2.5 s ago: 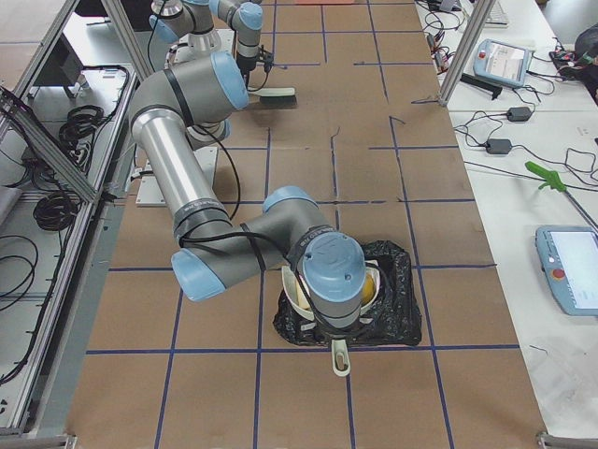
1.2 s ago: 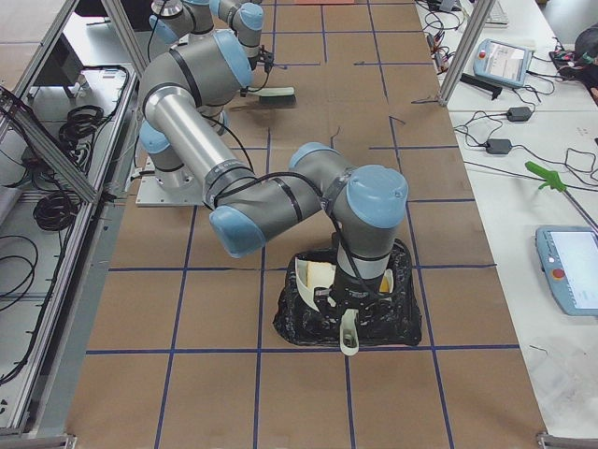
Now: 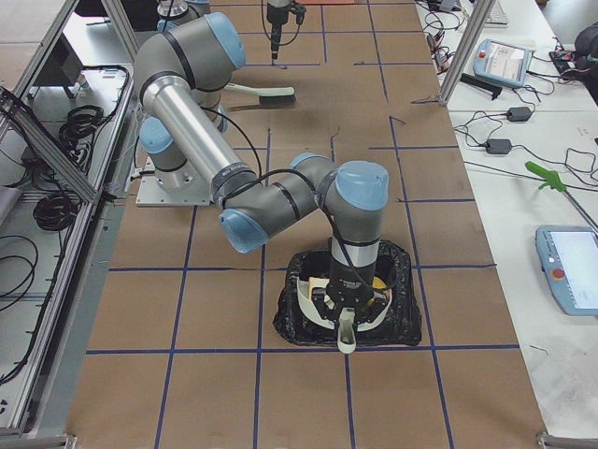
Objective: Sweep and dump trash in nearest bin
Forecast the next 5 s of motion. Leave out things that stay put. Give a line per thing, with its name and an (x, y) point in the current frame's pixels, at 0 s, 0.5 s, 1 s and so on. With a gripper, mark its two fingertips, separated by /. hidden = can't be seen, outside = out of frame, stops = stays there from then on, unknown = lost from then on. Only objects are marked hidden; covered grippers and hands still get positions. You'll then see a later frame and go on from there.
pale green dustpan: (344, 304) (343, 309) (344, 313) (345, 314) (347, 309) (351, 294) (355, 279) (370, 230) (386, 179) (394, 139) (399, 104)
robot's left gripper: (277, 44)/(275, 56) (292, 8)/(291, 20) outside outside outside outside outside stops
robot's right gripper: (336, 336)/(352, 337) (335, 339)/(351, 341) (340, 335)/(355, 336) (345, 334)/(361, 334) (344, 327)/(360, 328) (338, 314)/(356, 314) (356, 285)/(374, 284) (383, 231)/(399, 228) (384, 185)/(398, 183) (385, 134)/(397, 133) (378, 101)/(387, 102)

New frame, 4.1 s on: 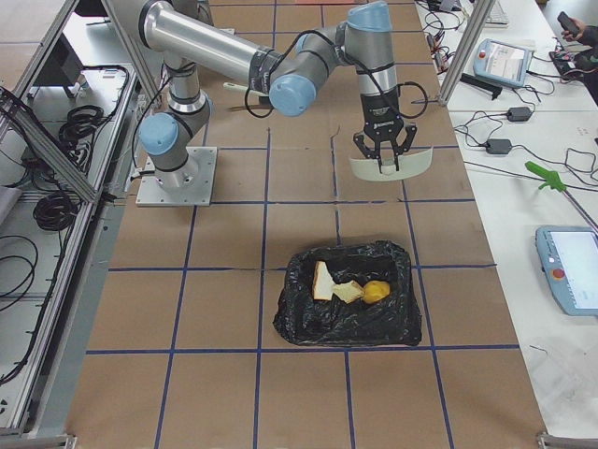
pale green dustpan: (391, 166) (395, 130) (400, 95) (395, 78) (379, 82) (367, 89) (364, 92) stops
robot's right gripper: (383, 172)/(397, 171) (385, 123)/(396, 123) (375, 94)/(383, 96) (359, 79)/(363, 84) (345, 78)/(347, 84) (335, 81)/(337, 87) (333, 84)/(334, 89) (334, 84)/(334, 89) (334, 86)/(334, 91) (336, 76)/(337, 90) (332, 70)/(334, 84)

